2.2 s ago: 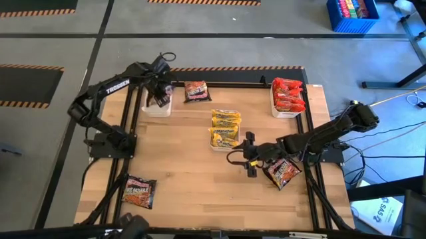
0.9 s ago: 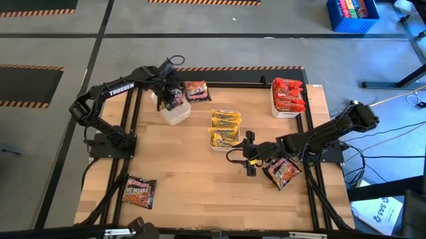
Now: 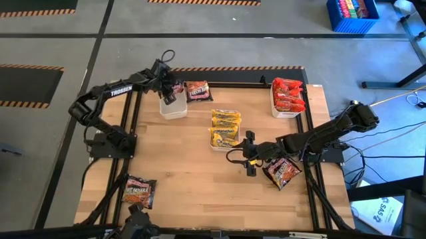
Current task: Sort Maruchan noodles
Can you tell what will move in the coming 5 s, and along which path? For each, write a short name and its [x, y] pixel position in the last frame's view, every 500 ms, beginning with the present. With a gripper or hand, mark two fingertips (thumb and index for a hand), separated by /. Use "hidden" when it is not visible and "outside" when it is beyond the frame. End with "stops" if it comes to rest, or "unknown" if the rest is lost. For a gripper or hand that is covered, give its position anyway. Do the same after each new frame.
robot's left gripper: [171, 87]/[173, 91] [173, 85]/[174, 89] [174, 86]/[175, 90] [171, 82]/[174, 88] [169, 80]/[173, 86] [170, 76]/[174, 83] [178, 81]/[182, 88] [173, 141]/[174, 147] [148, 168]/[151, 175] [136, 168]/[139, 176] [139, 171]/[142, 178]

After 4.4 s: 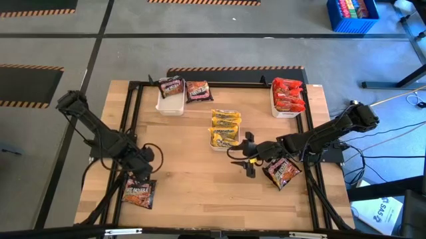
black and orange noodle packet: [139, 192] [139, 192] [139, 192] [138, 196] [139, 202] [138, 205] [142, 206] [160, 197] [181, 180] [190, 172] [193, 168]
robot's left gripper: [138, 169]/[141, 176] [139, 172]/[142, 178] [140, 176]/[142, 183] [137, 183]/[139, 189] [140, 191]/[143, 195] [137, 192]/[139, 198] [142, 195]/[142, 196] [166, 188]/[166, 188] [183, 171]/[183, 171] [188, 167]/[188, 167] [191, 164]/[191, 164]
robot's right gripper: [231, 162]/[231, 151] [231, 165]/[231, 154] [232, 167]/[231, 156] [232, 167]/[231, 156] [232, 167]/[231, 155] [232, 167]/[231, 155] [231, 167]/[230, 155] [226, 168]/[225, 157] [217, 171]/[216, 160] [204, 178]/[205, 162] [198, 175]/[200, 160]

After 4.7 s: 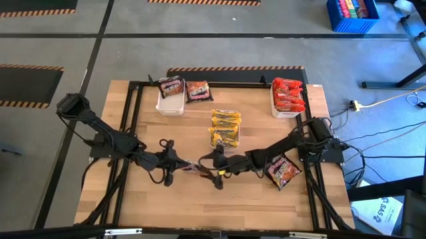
black and orange noodle packet: [193, 169] [193, 168] [193, 167] [192, 166] [192, 166] [192, 166] [190, 163] [187, 159] [180, 138] [173, 111] [171, 92]
robot's left gripper: [189, 165]/[189, 165] [192, 164]/[192, 164] [192, 164]/[192, 167] [192, 159]/[190, 171] [196, 162]/[194, 174] [197, 161]/[196, 172] [196, 161]/[196, 169] [193, 160]/[192, 166] [179, 136]/[180, 143] [171, 103]/[172, 109] [165, 83]/[166, 89]
robot's right gripper: [200, 175]/[201, 159] [199, 173]/[200, 161] [199, 168]/[199, 166] [199, 168]/[199, 166] [198, 167]/[198, 166] [198, 167]/[198, 166] [198, 167]/[198, 165] [200, 172]/[200, 163] [222, 174]/[221, 164] [236, 186]/[232, 178] [236, 175]/[232, 166]

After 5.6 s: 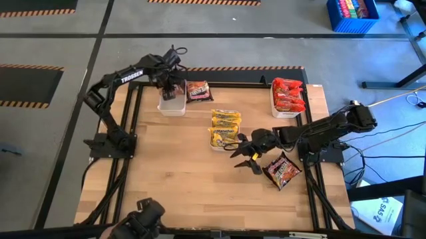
human hand: [126, 226]/[127, 219] [126, 226]/[127, 219] [125, 226]/[127, 219] [127, 225]/[128, 217] [132, 223]/[133, 215] [138, 219]/[138, 211] [142, 217]/[138, 209] [142, 224]/[135, 217] outside outside outside
robot's left gripper: [170, 86]/[172, 91] [171, 85]/[173, 90] [175, 81]/[177, 86] [171, 85]/[172, 89] [173, 90]/[174, 95] [176, 88]/[177, 95] [173, 86]/[174, 94] [173, 78]/[175, 86] [185, 86]/[188, 94] [196, 124]/[196, 133] [199, 143]/[198, 152]
robot's right gripper: [234, 167]/[231, 159] [234, 167]/[231, 159] [234, 167]/[231, 159] [234, 167]/[231, 159] [234, 167]/[231, 159] [234, 167]/[231, 159] [234, 167]/[231, 159] [233, 166]/[231, 158] [234, 165]/[232, 157] [258, 166]/[258, 159] [281, 171]/[284, 165]

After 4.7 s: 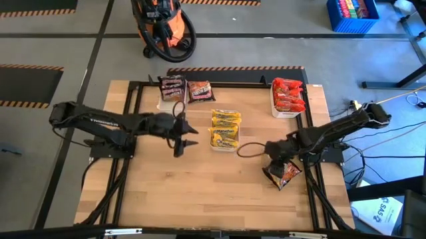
black and orange noodle packet: [282, 171] [270, 176] [258, 181] [248, 185] [240, 186] [232, 186] [222, 185] [213, 183] [210, 181] [208, 179] [201, 175]
robot's left gripper: [199, 133]/[199, 143] [198, 147]/[197, 156] [199, 151]/[199, 160] [208, 162]/[207, 171] [209, 164]/[207, 173] [207, 171]/[206, 180] [201, 185]/[198, 194] [205, 162]/[207, 171] [200, 176]/[200, 185] [194, 173]/[195, 182] [188, 170]/[189, 179]
robot's right gripper: [269, 170]/[272, 164] [276, 175]/[279, 168] [245, 184]/[246, 176] [238, 178]/[238, 169] [261, 188]/[263, 180] [228, 189]/[229, 182] [219, 184]/[219, 175] [223, 200]/[222, 192] [227, 189]/[226, 180] [223, 189]/[223, 181] [219, 185]/[219, 177]

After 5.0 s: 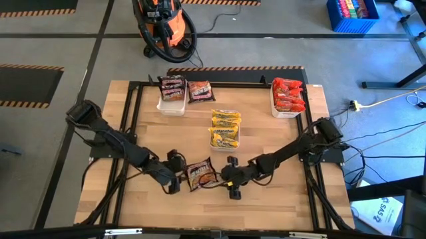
black and orange noodle packet: [201, 175] [202, 174] [203, 173] [204, 177] [203, 179] [203, 179] [202, 178] [196, 172] [190, 162] [184, 150] [186, 157]
robot's left gripper: [188, 170]/[189, 179] [194, 156]/[196, 167] [197, 157]/[199, 167] [200, 168]/[202, 176] [202, 170]/[203, 176] [202, 172]/[203, 174] [203, 173]/[203, 173] [196, 171]/[196, 171] [182, 157]/[182, 157] [176, 138]/[176, 138] [184, 158]/[184, 158]
robot's right gripper: [219, 185]/[219, 177] [214, 187]/[214, 179] [212, 187]/[211, 178] [212, 187]/[212, 178] [212, 186]/[211, 178] [212, 186]/[211, 178] [220, 186]/[219, 178] [235, 186]/[235, 177] [238, 180]/[238, 171] [238, 171]/[239, 163] [220, 183]/[220, 174]

